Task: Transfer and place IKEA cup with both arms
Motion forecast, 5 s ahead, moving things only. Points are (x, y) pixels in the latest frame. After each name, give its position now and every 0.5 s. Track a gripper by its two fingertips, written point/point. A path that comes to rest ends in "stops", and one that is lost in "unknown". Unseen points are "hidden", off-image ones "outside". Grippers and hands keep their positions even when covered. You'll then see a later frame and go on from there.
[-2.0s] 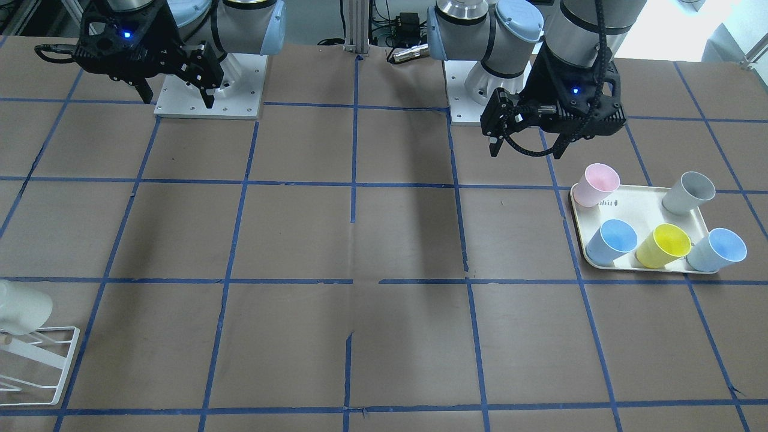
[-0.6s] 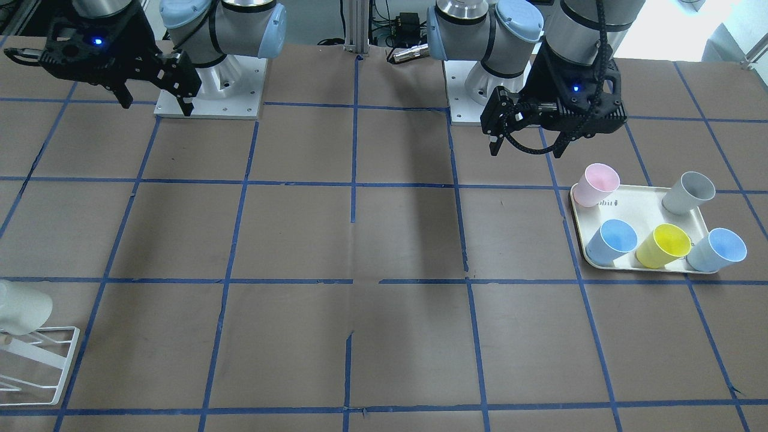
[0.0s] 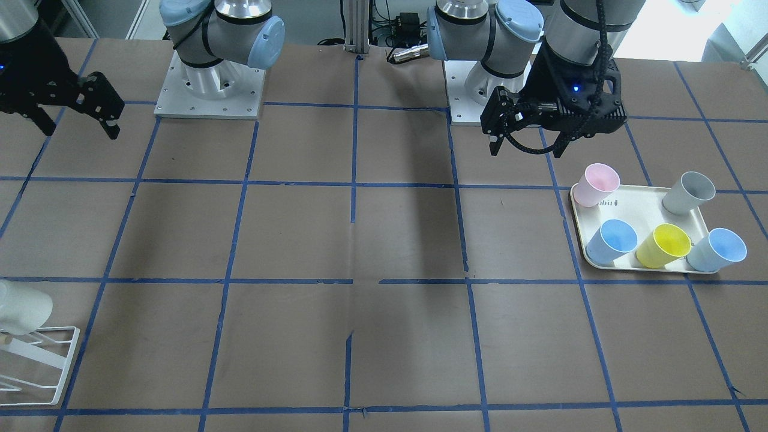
white plastic cup: (20, 307) (20, 307) (20, 307) (20, 307) (20, 307) (20, 307) (20, 307) (14, 303) (7, 299) (1, 291) (0, 259)
robot's left gripper: (552, 154)/(495, 152) (552, 154)/(496, 152) (553, 154)/(496, 152) (553, 155)/(496, 152) (552, 154)/(496, 152) (552, 155)/(496, 153) (553, 155)/(496, 153) (553, 155)/(496, 153) (553, 155)/(497, 153) (554, 156)/(497, 154) (533, 152)/(478, 144)
robot's right gripper: (115, 136)/(56, 133) (56, 181)/outside (36, 228)/outside (28, 261)/outside (33, 275)/outside (37, 289)/outside (37, 291)/outside (30, 294)/outside (12, 291)/outside outside outside

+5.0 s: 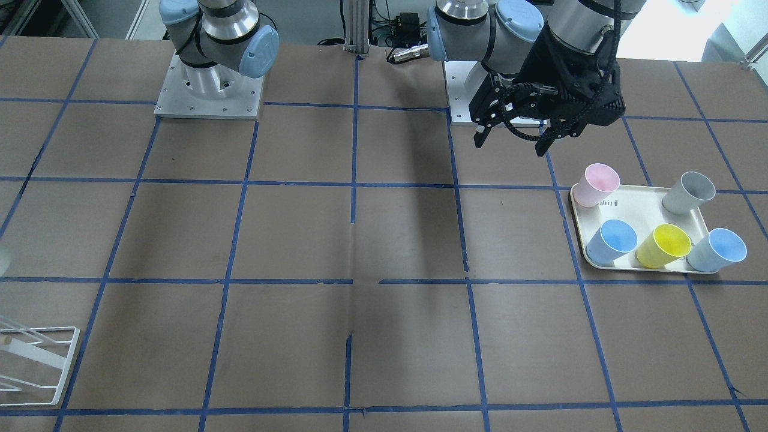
white plastic cup: (0, 259) (92, 214) (183, 169) (269, 125) (320, 92) (372, 60) (381, 57) (384, 58) (386, 60) stops
robot's left gripper: (533, 152)/(478, 144) (486, 136)/(438, 118) (457, 104)/(420, 70) (448, 102)/(425, 58) (429, 123)/(422, 78) (422, 131)/(423, 88) (420, 125)/(421, 82) (419, 116)/(422, 70) (409, 108)/(412, 61) (401, 99)/(402, 57) (397, 93)/(397, 70)
robot's right gripper: outside (70, 184)/(24, 188) (198, 161)/(157, 161) (292, 110)/(257, 118) (363, 50)/(340, 70) (372, 41)/(362, 61) (373, 35)/(368, 53) (373, 53)/(369, 67) (375, 55)/(372, 67) (376, 57)/(372, 68) (376, 64)/(372, 73)

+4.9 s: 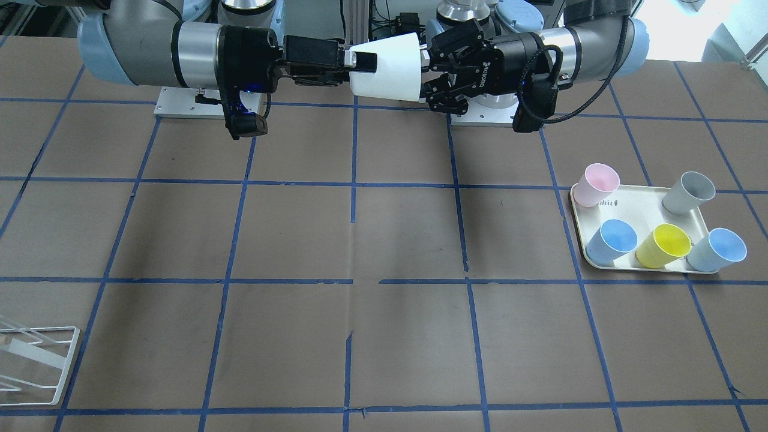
white plastic cup: (388, 67) (389, 61) (391, 53) (406, 61) (427, 76) (448, 90) (508, 118) (587, 134) (651, 145) (660, 162) (660, 174)
robot's left gripper: (397, 94)/(398, 67) (396, 86)/(396, 73) (396, 79)/(396, 73) (396, 76)/(396, 73) (405, 76)/(405, 74) (455, 102)/(454, 101) (527, 132)/(526, 131) (614, 142)/(612, 141) (672, 149)/(670, 148) (682, 166)/(680, 165) (675, 182)/(673, 181)
robot's right gripper: (376, 63)/(372, 72) (376, 64)/(372, 72) (375, 63)/(371, 72) (364, 63)/(361, 76) (288, 102)/(299, 109) (253, 132)/(241, 128) (206, 126)/(174, 113) (208, 125)/(158, 114) (222, 121)/(169, 114) (221, 118)/(167, 112) (218, 115)/(164, 109)

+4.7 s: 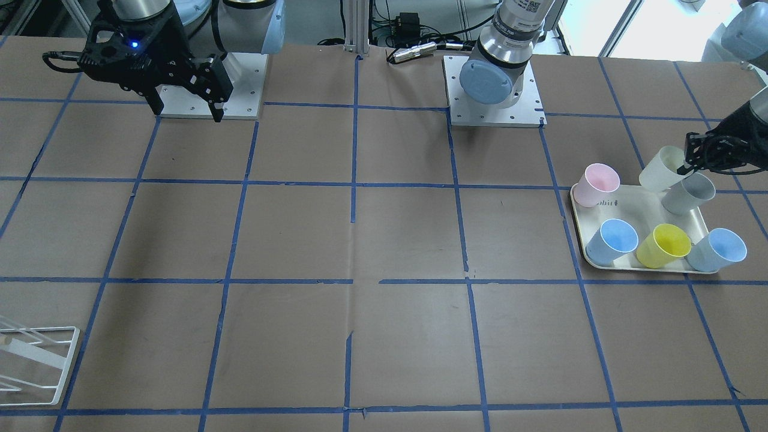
white plastic cup: (664, 169) (658, 177) (652, 184) (647, 191) stops
robot's left gripper: (680, 175)/(678, 174) (671, 187)/(669, 187) (666, 196)/(665, 195) (661, 197)/(660, 196) (659, 196)/(658, 196) (669, 197)/(653, 190) (688, 190)/(656, 177) (693, 185)/(655, 171) (660, 179)/(615, 168) (599, 169)/(551, 165) (557, 133)/(501, 133)
robot's right gripper: (220, 118)/(166, 111) (217, 110)/(163, 103) (219, 103)/(165, 97) (222, 100)/(169, 93) (222, 103)/(169, 96) (223, 103)/(169, 97) (222, 102)/(168, 96) stops

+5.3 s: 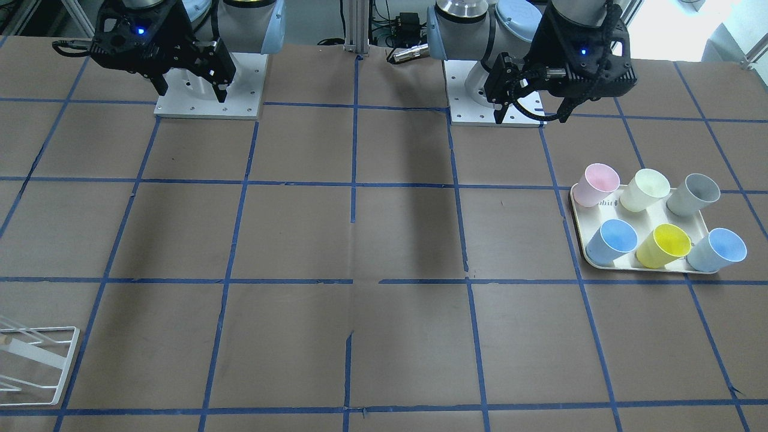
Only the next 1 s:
robot's left gripper: (557, 121)/(500, 122) (558, 152)/(500, 154) (554, 152)/(496, 151)

